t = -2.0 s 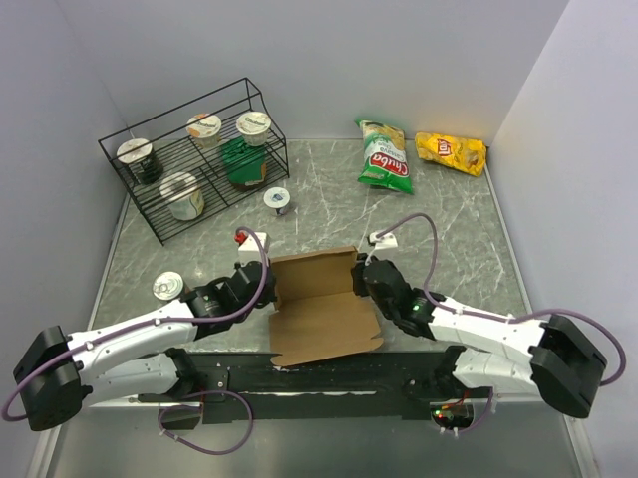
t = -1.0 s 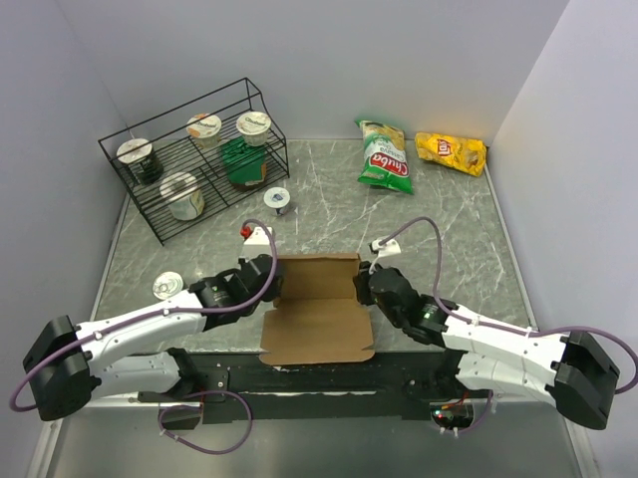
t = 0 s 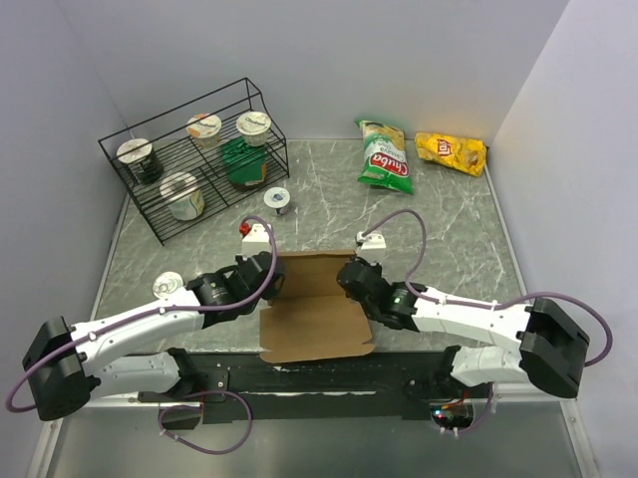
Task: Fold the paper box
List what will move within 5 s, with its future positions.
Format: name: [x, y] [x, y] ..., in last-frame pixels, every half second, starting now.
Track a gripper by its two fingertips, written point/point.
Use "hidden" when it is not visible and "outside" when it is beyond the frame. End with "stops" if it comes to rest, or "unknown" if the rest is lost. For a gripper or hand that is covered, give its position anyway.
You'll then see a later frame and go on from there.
brown cardboard box: [315, 305] [315, 303] [310, 304] [309, 311] [314, 316] [315, 314] [316, 313] [314, 303] [322, 288] [334, 281] [334, 280]
robot's left gripper: [266, 272]/[267, 273] [269, 269]/[270, 269] [271, 272]/[272, 272] [284, 274]/[285, 274] [294, 276]/[295, 277] [296, 275]/[297, 276] [296, 276]/[297, 277] [288, 267]/[308, 278] [268, 205]/[300, 213] [243, 224]/[275, 224] [251, 251]/[278, 247]
robot's right gripper: [355, 274]/[355, 274] [357, 271]/[357, 271] [353, 280]/[382, 276] [345, 276]/[371, 266] [335, 273]/[351, 261] [336, 274]/[347, 265] [337, 279]/[344, 274] [346, 278]/[346, 278] [361, 280]/[361, 280] [348, 282]/[372, 282] [374, 262]/[400, 268]

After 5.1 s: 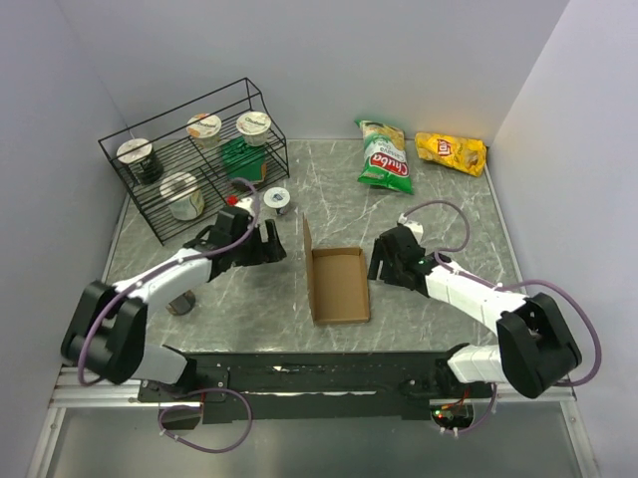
brown cardboard box: [334, 280] [331, 277] [322, 272] [322, 272] [323, 272] [325, 272] [326, 272] [324, 271] [324, 266] [323, 268] [324, 274]
robot's left gripper: [258, 258]/[285, 254] [293, 246]/[318, 247] [288, 216]/[312, 219] [218, 194]/[247, 191] [252, 253]/[272, 261] [274, 256]/[288, 264] [276, 254]/[285, 258] [280, 255]/[281, 255] stops
robot's right gripper: [373, 272]/[400, 278] [361, 291]/[388, 294] [340, 300]/[368, 299] [364, 248]/[391, 241] [358, 243]/[379, 230] [355, 245]/[373, 233] [358, 241]/[367, 235] [360, 238]/[364, 236] [355, 241]/[357, 240] [357, 248]/[357, 248] [357, 256]/[357, 256]

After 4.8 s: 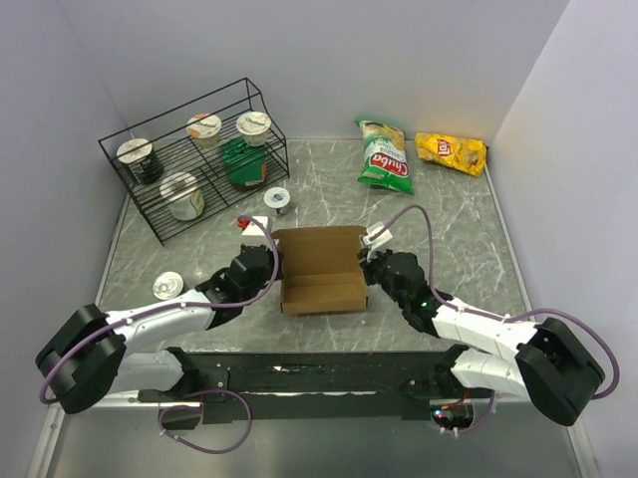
brown cardboard box: [322, 270] [326, 280] [335, 286] [346, 291] [342, 293] [335, 284] [325, 273] [316, 266] [306, 258] stops
robot's left gripper: [283, 254]/[283, 254] [284, 257]/[284, 257] [298, 266]/[298, 266] [307, 272]/[307, 272] [303, 272]/[303, 272] [286, 255]/[305, 271] [272, 245]/[294, 260] [273, 229]/[293, 247] [259, 251]/[282, 262] [248, 234]/[265, 241] [253, 227]/[268, 235]
robot's right gripper: [357, 254]/[357, 254] [357, 260]/[359, 259] [354, 274]/[379, 262] [372, 266]/[393, 258] [381, 262]/[385, 260] [381, 259]/[381, 259] [380, 259]/[380, 259] [371, 259]/[371, 259] [351, 239]/[351, 239] stops

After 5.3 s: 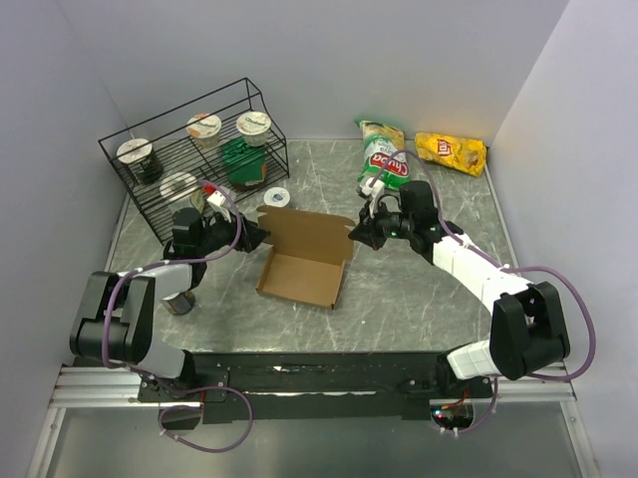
robot's left gripper: [257, 225]/[270, 232] [264, 227]/[268, 230] [271, 225]/[271, 225] [271, 220]/[271, 220] [277, 227]/[277, 227] [281, 233]/[281, 233] [280, 239]/[280, 239] [280, 253]/[280, 253] [274, 256]/[279, 258] [243, 244]/[268, 251] [252, 236]/[270, 242]
robot's right gripper: [349, 234]/[349, 234] [351, 234]/[351, 234] [353, 232]/[353, 232] [346, 232]/[346, 232] [352, 226]/[352, 226] [354, 231]/[354, 231] [352, 234]/[352, 234] [342, 243]/[342, 243] [336, 246]/[336, 246] [345, 236]/[345, 236] [341, 234]/[341, 234]

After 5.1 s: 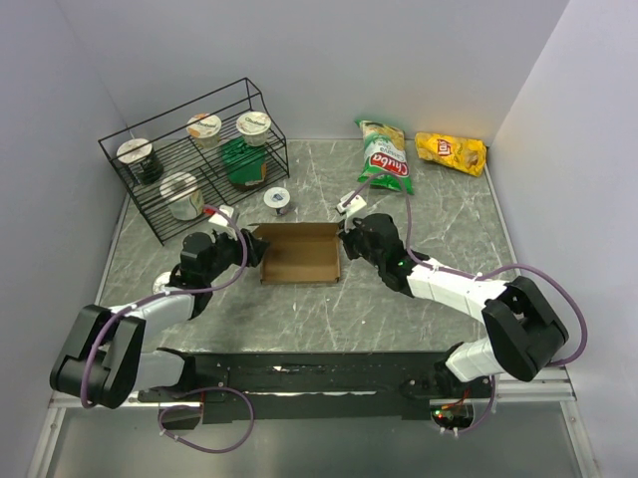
robot's left gripper: [253, 237]/[269, 242] [250, 236]/[267, 241] [258, 238]/[260, 239] [262, 234]/[262, 234] [267, 243]/[267, 243] [270, 244]/[270, 244] [270, 244]/[270, 244] [274, 258]/[274, 258] [273, 271]/[289, 276] [266, 270]/[288, 277] [247, 234]/[273, 228]
robot's right gripper: [341, 235]/[341, 235] [339, 235]/[339, 235] [339, 235]/[339, 235] [337, 234]/[337, 234] [341, 230]/[341, 230] [340, 233]/[340, 233] [338, 234]/[338, 234] [337, 257]/[337, 257] [336, 262]/[336, 262] stops

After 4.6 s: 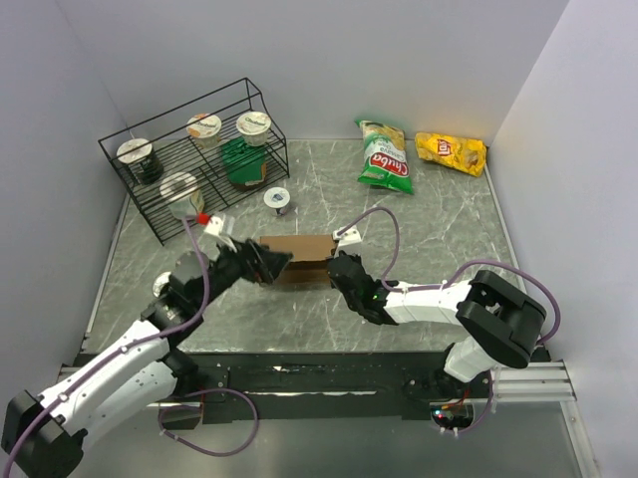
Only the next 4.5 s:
robot's left gripper: [267, 246]/[290, 252] [247, 253]/[271, 246] [256, 254]/[267, 249] [259, 251]/[268, 248] [251, 251]/[268, 246] [246, 246]/[267, 241] [257, 258]/[265, 255] [259, 261]/[262, 260] [261, 258]/[265, 257] [266, 249]/[269, 249]
robot's right gripper: [337, 262]/[337, 262] [338, 262]/[338, 262] [338, 278]/[352, 273] [328, 312]/[350, 298] [319, 264]/[345, 250] [328, 250]/[350, 246] [329, 265]/[341, 263] [334, 270]/[337, 270] [333, 271]/[338, 271] [337, 264]/[352, 264]

